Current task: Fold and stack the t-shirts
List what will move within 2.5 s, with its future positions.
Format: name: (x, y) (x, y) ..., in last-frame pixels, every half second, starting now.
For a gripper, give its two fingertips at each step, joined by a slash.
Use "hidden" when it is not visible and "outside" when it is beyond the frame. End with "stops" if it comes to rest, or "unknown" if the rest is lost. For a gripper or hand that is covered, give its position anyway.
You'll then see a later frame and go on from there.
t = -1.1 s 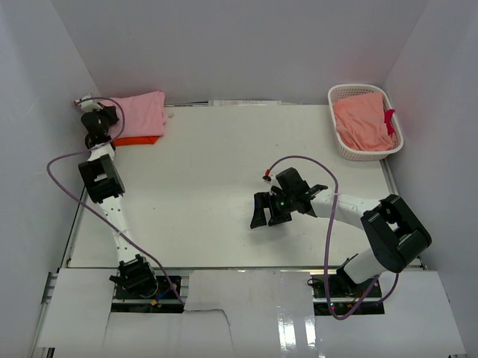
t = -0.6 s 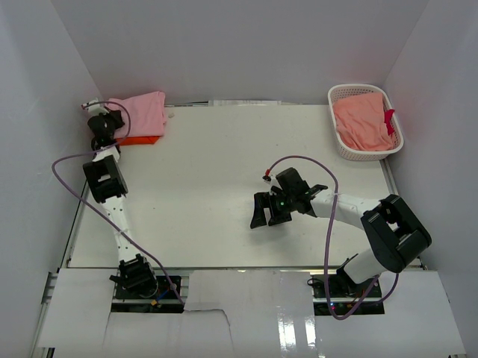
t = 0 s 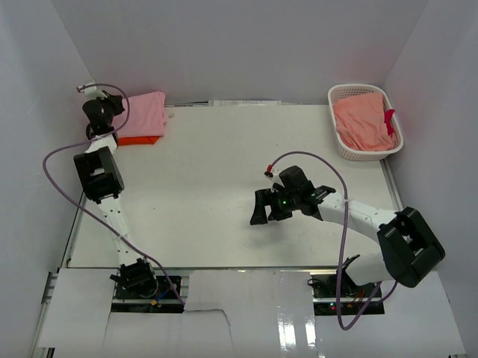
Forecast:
robot's left gripper: (120, 96)/(120, 96) (123, 103)/(123, 103) (163, 143)/(163, 143) (173, 176)/(183, 174) (176, 181)/(190, 178) (175, 180)/(190, 178)
robot's right gripper: (251, 222)/(267, 219) (255, 220)/(271, 214) (258, 221)/(274, 214) (260, 220)/(276, 211) (266, 209)/(283, 198) (268, 208)/(285, 196)

